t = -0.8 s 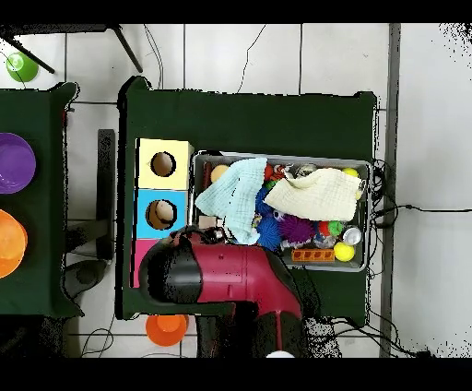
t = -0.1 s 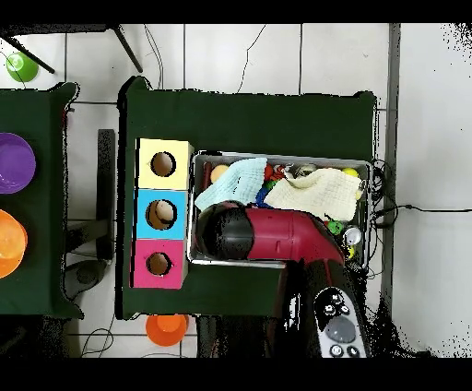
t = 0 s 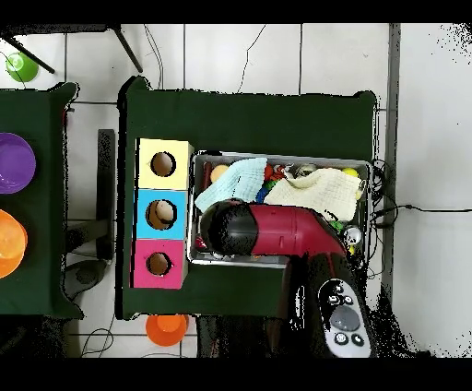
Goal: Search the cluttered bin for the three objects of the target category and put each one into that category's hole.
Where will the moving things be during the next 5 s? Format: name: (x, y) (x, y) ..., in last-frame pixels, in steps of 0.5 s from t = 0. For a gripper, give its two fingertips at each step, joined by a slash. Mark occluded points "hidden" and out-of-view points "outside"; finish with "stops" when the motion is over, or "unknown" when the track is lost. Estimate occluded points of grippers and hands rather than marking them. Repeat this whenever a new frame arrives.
gripper: (234, 209)/(250, 207) (234, 208)/(249, 205) (231, 203)/(245, 199) (232, 201)/(246, 196) (231, 200)/(244, 196) (227, 204)/(240, 200) (226, 204)/(239, 200) (225, 201)/(238, 197) (232, 200)/(232, 200) stops

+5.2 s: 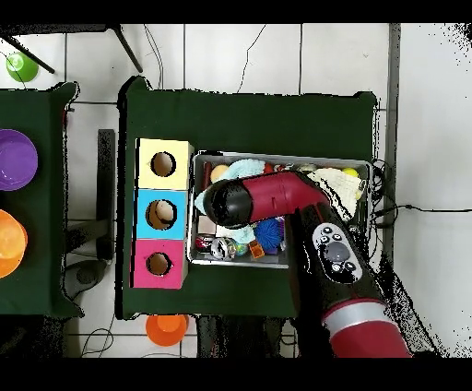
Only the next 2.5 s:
light blue cloth: (235, 198) (242, 198) (270, 194) (301, 193) stops
gripper: (239, 195)/(239, 195) (266, 193)/(266, 193) (296, 193)/(296, 193) (327, 194)/(327, 194) (324, 197)/(324, 197) (317, 204)/(328, 198)

